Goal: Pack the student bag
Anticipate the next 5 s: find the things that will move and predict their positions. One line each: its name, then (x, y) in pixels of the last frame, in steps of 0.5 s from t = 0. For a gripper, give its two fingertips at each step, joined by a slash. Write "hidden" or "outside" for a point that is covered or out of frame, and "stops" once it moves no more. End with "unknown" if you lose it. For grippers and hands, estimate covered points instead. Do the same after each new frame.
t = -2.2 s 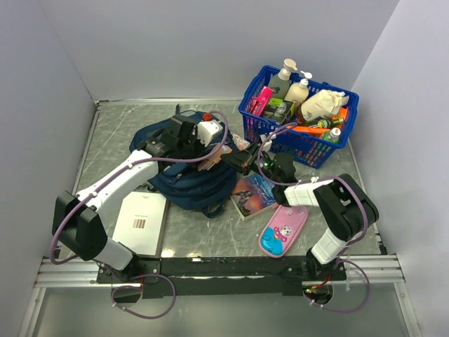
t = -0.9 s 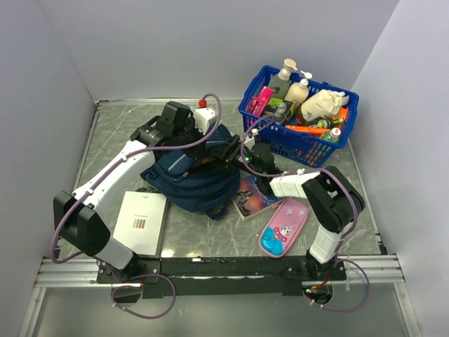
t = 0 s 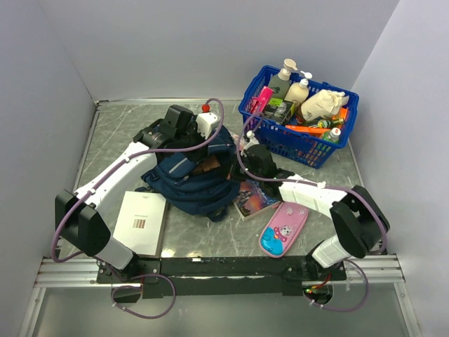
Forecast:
robot's left gripper: (208, 156)/(208, 156) (208, 157)/(209, 157) (214, 155)/(221, 162) (161, 142)/(168, 146) (158, 151)/(165, 155) (158, 154)/(165, 159) (158, 155)/(165, 160) (159, 157)/(165, 163) (169, 173)/(172, 181) (173, 186)/(175, 200) (173, 175)/(172, 192)
robot's right gripper: (217, 172)/(217, 172) (207, 165)/(207, 165) (215, 168)/(229, 167) (174, 199)/(194, 190) (177, 203)/(188, 199) (177, 200)/(193, 198) (178, 199)/(192, 198) (180, 199)/(188, 199) (198, 196)/(201, 196) (211, 199)/(213, 199) (214, 201)/(216, 201)

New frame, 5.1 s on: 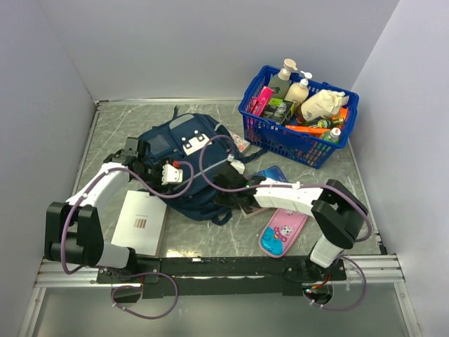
robot's left gripper: (173, 174)/(172, 192) (179, 178)/(175, 192) (180, 190)/(180, 190) (180, 171)/(180, 171) (183, 174)/(183, 174) (185, 175)/(185, 175) (185, 175)/(185, 175) (185, 175)/(185, 175) (185, 176)/(185, 176) stops
robot's right gripper: (214, 201)/(216, 202) (214, 201)/(216, 201) (210, 197)/(217, 199) (201, 188)/(210, 190) (196, 191)/(208, 191) (190, 186)/(201, 185) (195, 186)/(206, 185) (196, 185)/(202, 184) (205, 187)/(205, 187) (222, 173)/(222, 173) (234, 160)/(234, 160)

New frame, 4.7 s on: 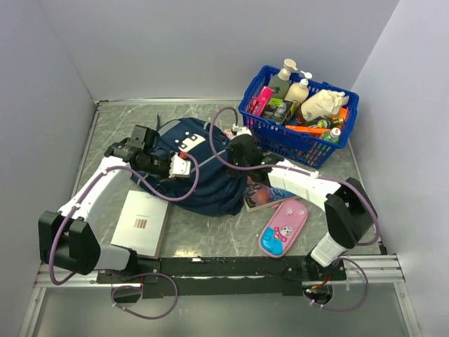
navy blue backpack: (191, 166) (190, 167) (187, 169) (187, 170) (187, 171) (187, 172) (189, 174) (190, 176) (191, 182) (190, 187) (185, 189)
white book: (140, 223) (139, 224) (138, 224) (137, 225) (136, 225) (136, 225) (135, 225) (134, 225) (129, 226) (124, 226) (123, 226)
robot's left gripper: (185, 179)/(185, 179) (183, 179)/(183, 179) (204, 171)/(201, 194) (209, 173)/(219, 192) (212, 176)/(220, 194) (212, 172)/(219, 189) (216, 184)/(216, 184) (216, 190)/(216, 190) (209, 201)/(209, 201) (199, 202)/(199, 202) (188, 209)/(188, 209)
robot's right gripper: (227, 168)/(227, 168) (234, 161)/(234, 161) (232, 175)/(232, 175) (229, 174)/(229, 174) (228, 175)/(228, 175) (227, 177)/(227, 177) (229, 181)/(229, 181) (235, 174)/(235, 174) (228, 168)/(236, 167) (235, 161)/(244, 159) (229, 184)/(237, 180)

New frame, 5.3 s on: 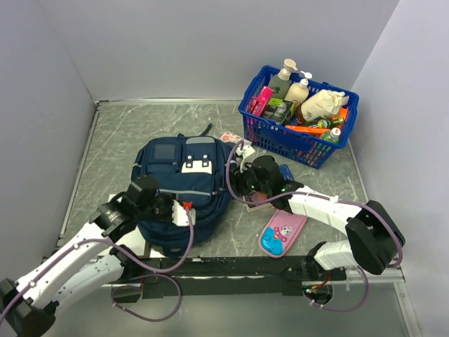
navy blue backpack: (182, 191) (175, 191) (175, 191) (174, 192) (174, 188) (175, 187) (174, 190) (173, 192) stops
robot's left gripper: (185, 203)/(185, 203) (181, 200)/(181, 200) (181, 203)/(181, 203) (180, 203)/(180, 203) (186, 198)/(186, 198) (189, 192)/(189, 192) (185, 198)/(185, 198) (181, 202)/(181, 202) stops
robot's right gripper: (225, 186)/(234, 180) (221, 185)/(229, 178) (215, 192)/(221, 182) (214, 188)/(214, 188) (217, 195)/(217, 195) (221, 196)/(221, 196) (221, 185)/(228, 175) (214, 193)/(218, 182) (212, 188)/(215, 181) (213, 185)/(213, 185) (216, 192)/(216, 192)

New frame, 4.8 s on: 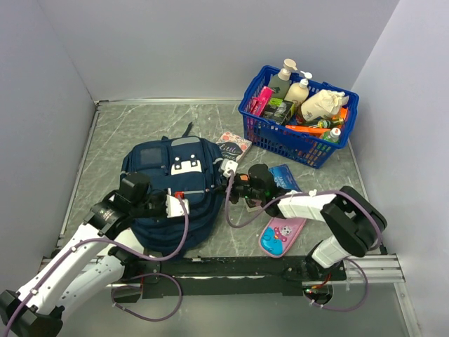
navy blue backpack: (172, 193) (173, 193) (172, 194) (172, 195) (175, 193) (182, 189) (184, 182) (185, 177) (178, 175) (160, 175) (167, 171)
robot's left gripper: (181, 205)/(181, 205) (180, 206)/(180, 206) (176, 209)/(176, 209) (176, 210)/(176, 210) (177, 207)/(177, 207) (187, 200)/(187, 200) (193, 191)/(193, 191) (198, 181)/(198, 181) (192, 167)/(192, 167) (185, 158)/(185, 158) (198, 157)/(198, 157)
robot's right gripper: (213, 191)/(213, 191) (218, 188)/(222, 179) (211, 194)/(215, 184) (207, 197)/(209, 193) (211, 192)/(211, 192) (218, 198)/(218, 198) (213, 207)/(213, 207) (200, 202)/(200, 202) (198, 192)/(198, 192) (199, 177)/(199, 177) (190, 195)/(190, 195)

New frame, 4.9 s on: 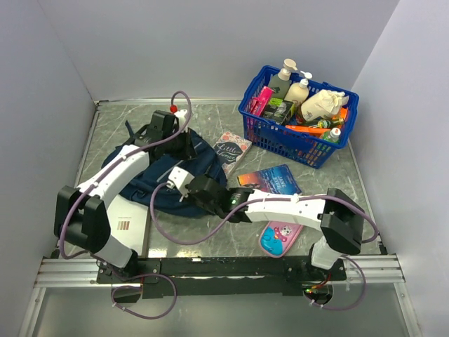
navy blue backpack: (166, 172) (172, 168) (177, 165) (182, 161) (181, 165) (182, 165) (183, 165) (184, 166) (184, 167) (184, 169) (183, 173)
pink pencil case: (283, 228) (283, 228) (283, 228) (283, 228) (283, 228) (283, 228) (280, 226) (270, 212) (267, 207) (267, 205) (253, 185)
blue paperback book: (269, 188) (269, 188) (269, 188) (269, 188) (269, 188) (269, 188) (269, 187) (266, 180) (264, 177) (262, 175) (259, 175)
robot's left gripper: (197, 156)/(197, 156) (201, 156)/(201, 156) (201, 158)/(201, 158) (199, 140)/(199, 140) (197, 140)/(197, 140) (198, 142)/(198, 142) (199, 143)/(199, 143) (199, 144)/(199, 144) (199, 144)/(199, 144) (199, 145)/(199, 145) (195, 153)/(195, 153)
robot's right gripper: (191, 194)/(191, 194) (177, 199)/(177, 199) (169, 198)/(169, 198) (166, 216)/(177, 194) (247, 189)/(269, 192) (281, 216)/(302, 230) (279, 218)/(293, 235) (269, 208)/(280, 222) (265, 200)/(275, 210) (269, 202)/(271, 203) (263, 181)/(264, 182)

